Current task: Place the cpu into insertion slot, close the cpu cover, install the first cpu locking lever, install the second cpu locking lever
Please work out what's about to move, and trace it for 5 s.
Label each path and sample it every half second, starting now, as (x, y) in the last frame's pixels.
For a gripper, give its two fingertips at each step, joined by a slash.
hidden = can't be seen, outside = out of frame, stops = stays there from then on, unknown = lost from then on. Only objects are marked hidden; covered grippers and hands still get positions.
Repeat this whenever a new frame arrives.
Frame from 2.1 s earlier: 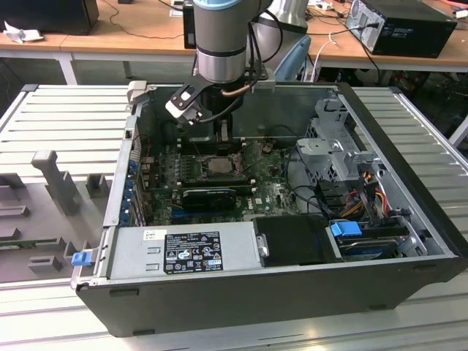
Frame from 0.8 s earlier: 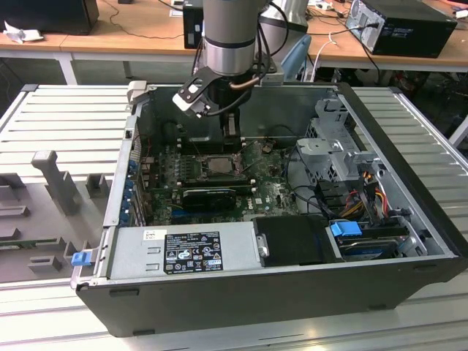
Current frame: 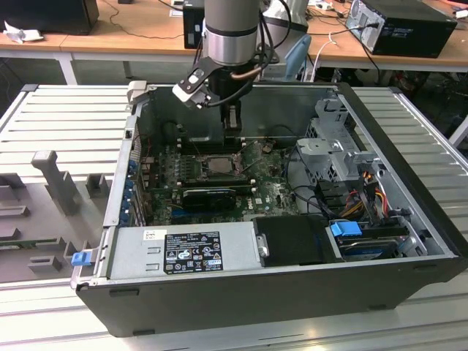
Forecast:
gripper: (229, 145)/(229, 145) (231, 140)/(231, 140) (248, 143)/(248, 143) (259, 146)/(259, 146) (271, 149)/(270, 149) (268, 152)/(268, 152) (266, 152)/(266, 152) (263, 152)/(263, 152) (261, 152)/(261, 152) (258, 153)/(258, 152) (255, 153)/(255, 152)

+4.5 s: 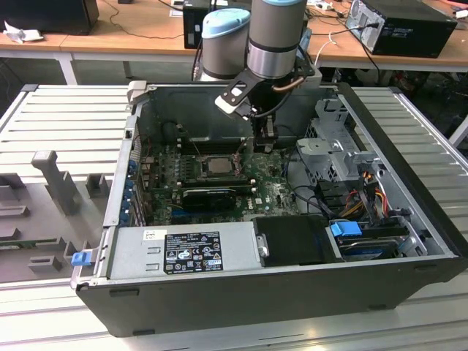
gripper: (258, 153)/(258, 152) (255, 153)/(255, 152) (253, 153)/(253, 152) (251, 153)/(251, 152) (249, 153)/(249, 153) (247, 153)/(247, 153) (245, 153)/(245, 153) (244, 153)/(244, 153) stops

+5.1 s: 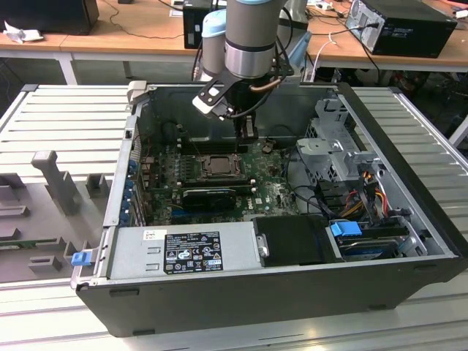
metal cpu locking lever: (234, 154) (233, 154) (231, 156) (229, 159) (226, 161) (224, 164) (222, 167) (222, 166) (222, 168) stops
gripper: (241, 153)/(241, 153) (238, 153)/(238, 153) (234, 154)/(234, 154) (224, 159)/(224, 159) (221, 164)/(221, 163) (214, 166)/(214, 166) (212, 169)/(212, 169) (214, 166)/(214, 166) (222, 166)/(221, 165) stops

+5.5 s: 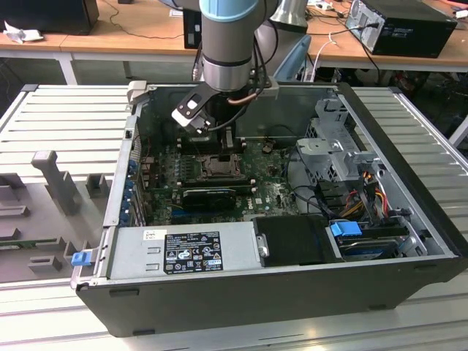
gripper: (224, 161)/(224, 161) (224, 158)/(224, 158) (225, 152)/(225, 152) (225, 144)/(225, 143) (226, 138)/(226, 138) stops

